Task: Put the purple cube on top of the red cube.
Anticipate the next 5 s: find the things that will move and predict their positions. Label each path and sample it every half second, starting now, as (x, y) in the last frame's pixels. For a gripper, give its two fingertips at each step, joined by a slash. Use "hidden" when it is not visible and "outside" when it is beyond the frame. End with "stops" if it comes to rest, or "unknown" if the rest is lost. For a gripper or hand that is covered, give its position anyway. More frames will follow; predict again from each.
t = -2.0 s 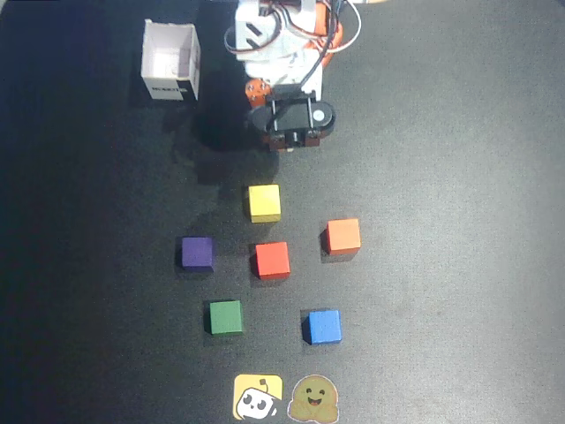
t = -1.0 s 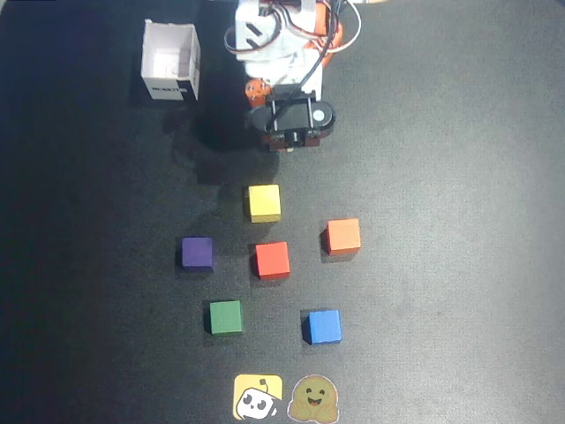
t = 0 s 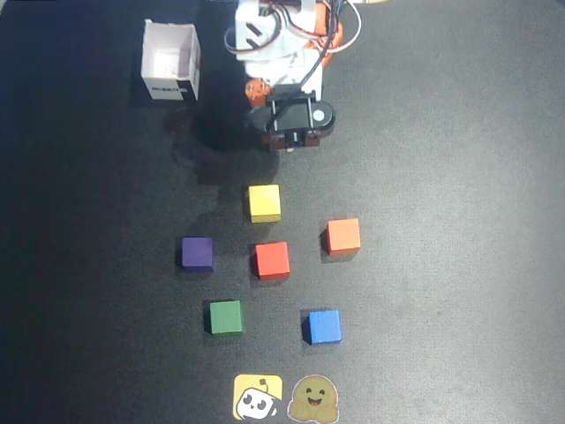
gripper: (278, 157)/(278, 157) (278, 157)/(278, 157) (278, 157)/(278, 157) (278, 157)/(278, 157) (278, 157)/(278, 157) (278, 157)/(278, 157) (278, 157)/(278, 157) (278, 158)/(277, 156) (264, 194)/(265, 175) (214, 235)/(222, 206) (208, 250)/(215, 223)

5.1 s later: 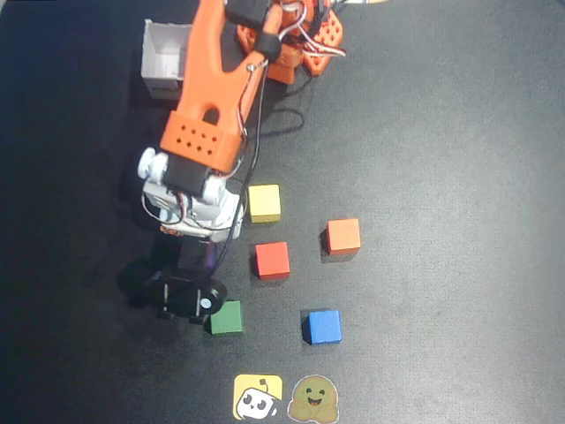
purple cube: (198, 254) (198, 254) (198, 254) (198, 254) (197, 253) (204, 252) (245, 248) (265, 251) (268, 254) stops
gripper: (208, 250)/(215, 223) (200, 258)/(204, 232) (207, 258)/(207, 231) (206, 263)/(205, 239) (205, 265)/(205, 248) (211, 257)/(212, 240) (261, 256)/(262, 238) (277, 264)/(277, 246) stops

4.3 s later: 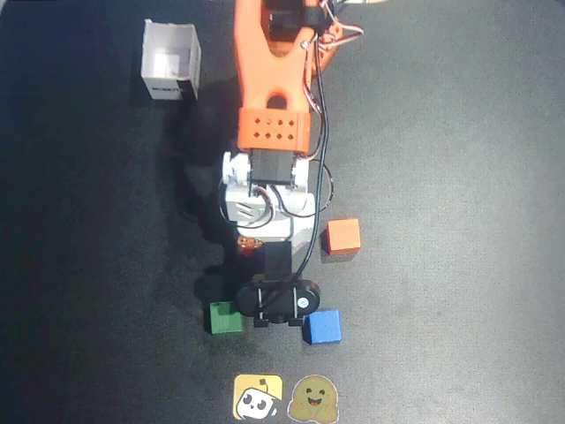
gripper: (279, 268)/(279, 251) (278, 267)/(278, 250) (280, 267)/(279, 250) (283, 266)/(283, 247) (283, 265)/(284, 240) (286, 264)/(287, 239) (286, 239)/(287, 227) (288, 190)/(288, 189) (289, 172)/(288, 171) (290, 158)/(289, 157) (289, 158)/(289, 157)

